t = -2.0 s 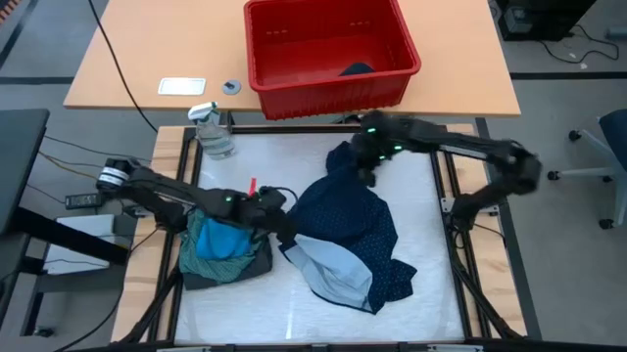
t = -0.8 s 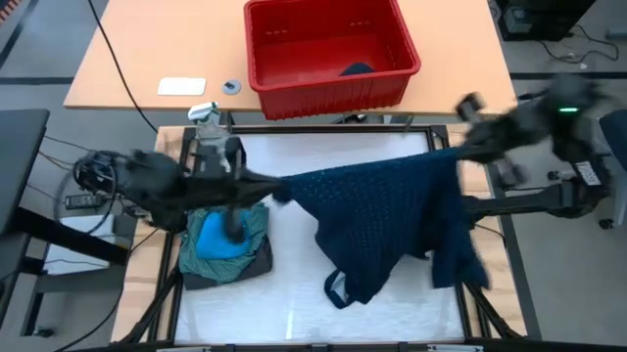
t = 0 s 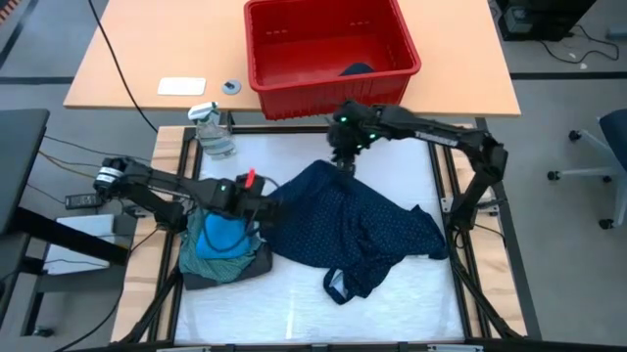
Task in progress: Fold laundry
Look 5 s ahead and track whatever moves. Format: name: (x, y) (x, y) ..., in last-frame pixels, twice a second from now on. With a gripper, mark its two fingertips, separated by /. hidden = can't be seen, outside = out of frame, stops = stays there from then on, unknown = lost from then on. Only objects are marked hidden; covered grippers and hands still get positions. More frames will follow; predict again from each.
navy dotted shirt: (350, 228) (350, 229) (350, 229) (347, 225) (326, 203) (327, 206) (342, 226) (351, 238) (351, 240) (351, 241) (345, 238)
robot's left gripper: (266, 202)/(266, 202) (330, 182)/(331, 192) (359, 188)/(358, 196) (346, 192)/(345, 193) (296, 142)/(296, 142) (287, 183)/(287, 183) (317, 199)/(318, 200) (367, 207)/(371, 216) (356, 222)/(358, 227) (351, 191)/(351, 191) (296, 164)/(297, 165)
robot's right gripper: (330, 163)/(332, 156) (383, 205)/(386, 200) (402, 215)/(407, 212) (401, 219)/(406, 215) (390, 202)/(395, 199) (369, 216)/(372, 214) (401, 237)/(402, 236) (398, 209)/(401, 206) (400, 211)/(403, 208) (398, 210)/(401, 206) (387, 202)/(391, 199)

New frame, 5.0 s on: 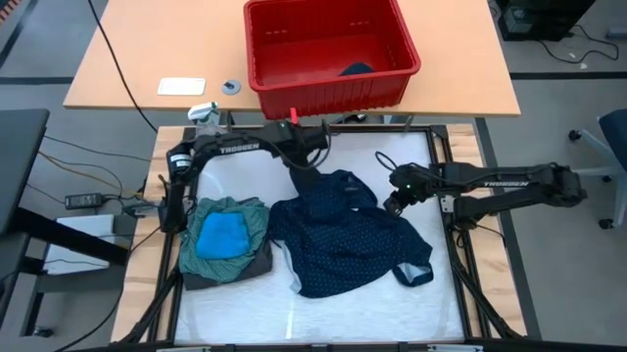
navy dotted shirt: (345, 238) (345, 238) (345, 238) (348, 212) (348, 215) (347, 224) (347, 224) (347, 225) (347, 224) (344, 220) (356, 232)
robot's left gripper: (296, 164)/(297, 165) (298, 145)/(302, 152) (310, 163)/(311, 171) (303, 200)/(303, 208) (305, 169)/(308, 176) (302, 168)/(306, 173) (306, 169)/(309, 174) (304, 178)/(306, 180) (304, 183)/(304, 183) (304, 168)/(304, 168) (293, 232)/(293, 232)
robot's right gripper: (387, 202)/(391, 199) (372, 203)/(379, 200) (359, 222)/(363, 220) (364, 141)/(369, 141) (373, 193)/(378, 191) (374, 219)/(379, 216) (394, 201)/(402, 199) (392, 198)/(400, 194) (390, 196)/(392, 195) (399, 174)/(399, 173) (450, 198)/(450, 198)

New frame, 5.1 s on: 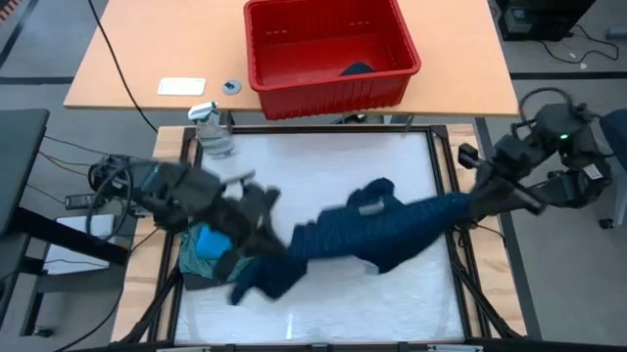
navy dotted shirt: (359, 235) (356, 241) (353, 240) (347, 213) (345, 213) (356, 216) (370, 221) (374, 223) (374, 223) (371, 228) (360, 241)
robot's left gripper: (291, 254)/(291, 254) (281, 275)/(281, 275) (276, 181)/(276, 181) (260, 138)/(262, 140) (271, 167)/(277, 172) (308, 242)/(312, 250) (320, 282)/(324, 288) (298, 231)/(295, 245) (298, 218)/(294, 229) (274, 256)/(274, 256) (275, 255)/(274, 257)
robot's right gripper: (465, 204)/(464, 204) (509, 211)/(509, 211) (414, 138)/(414, 138) (377, 132)/(383, 128) (360, 187)/(367, 179) (389, 247)/(391, 239) (416, 253)/(418, 244) (356, 259)/(360, 253) (336, 269)/(341, 268) (353, 323)/(355, 321) (375, 324)/(375, 323)

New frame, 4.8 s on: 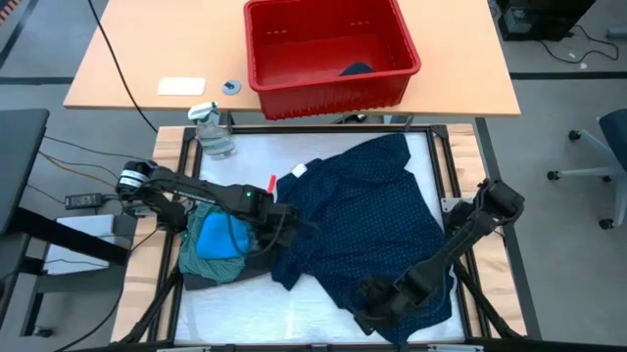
navy dotted shirt: (365, 235) (352, 250) (346, 257) (344, 258) (345, 260) (345, 260) (353, 245) (354, 242) (354, 239) (354, 220) (355, 215)
robot's left gripper: (275, 253)/(275, 254) (251, 281)/(250, 281) (276, 268)/(273, 272) (320, 211)/(321, 214) (296, 202)/(298, 204) (291, 179)/(293, 180) (303, 168)/(305, 170) (287, 187)/(288, 188) (268, 188)/(270, 190) (276, 182)/(278, 184) (287, 164)/(288, 164)
robot's right gripper: (363, 319)/(364, 318) outside (408, 303)/(409, 303) (414, 316)/(415, 315) (416, 249)/(416, 249) (395, 220)/(395, 220) (393, 172)/(393, 172) (384, 184)/(384, 184) (415, 227)/(415, 227) (416, 182)/(416, 182) (403, 193)/(404, 193)

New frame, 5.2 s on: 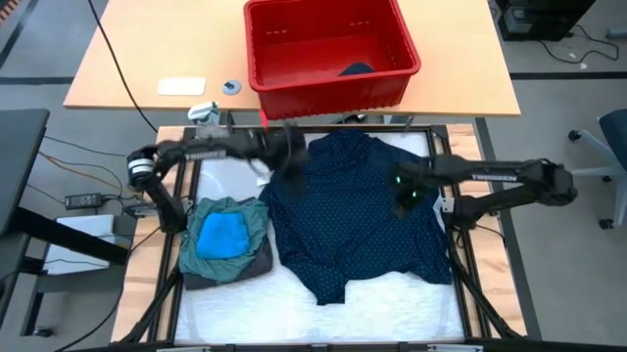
navy dotted shirt: (355, 215) (355, 215) (355, 215) (353, 226) (353, 232) (353, 235) (354, 230) (357, 219) (358, 214) (361, 214) (363, 216)
robot's left gripper: (303, 181)/(303, 181) (307, 241)/(307, 254) (303, 256)/(302, 272) (280, 285)/(280, 288) (281, 293)/(277, 304) (284, 292)/(281, 301) (278, 286)/(278, 286) (296, 211)/(296, 211) (299, 193)/(302, 197) (294, 231)/(297, 235) (288, 201)/(290, 206)
robot's right gripper: (397, 209)/(397, 209) (381, 242)/(381, 242) (402, 259)/(402, 259) (393, 300)/(393, 300) (410, 320)/(413, 306) (414, 318)/(416, 311) (427, 315)/(427, 314) (429, 251)/(430, 250) (417, 244)/(420, 238) (406, 260)/(406, 255) (396, 261)/(397, 261)

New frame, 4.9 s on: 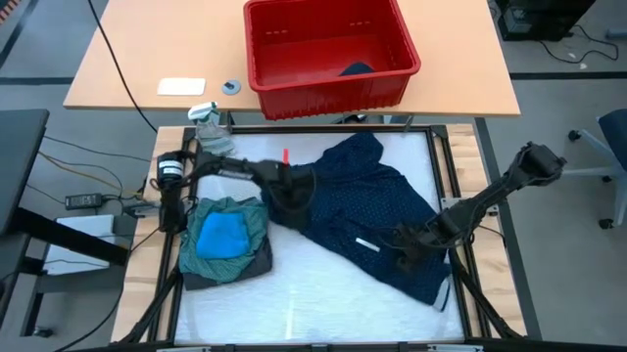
navy dotted shirt: (364, 214) (355, 222) (340, 229) (353, 229) (359, 230) (353, 230) (340, 231) (340, 231) (336, 235) stops
robot's left gripper: (289, 211)/(291, 216) (287, 171)/(288, 176) (277, 163)/(279, 168) (314, 220)/(316, 225) (349, 282)/(351, 287) (348, 285)/(350, 290) (305, 275)/(306, 277) (341, 292)/(342, 293) (304, 320)/(305, 321) (335, 279)/(335, 280) (315, 287)/(316, 288)
robot's right gripper: (400, 261)/(400, 261) (360, 283)/(360, 283) (348, 275)/(348, 275) (393, 265)/(393, 264) (402, 263)/(402, 263) (392, 293)/(392, 292) (382, 290)/(382, 289) (391, 287)/(391, 287) (416, 323)/(416, 323) (373, 233)/(373, 233) (393, 217)/(394, 216)

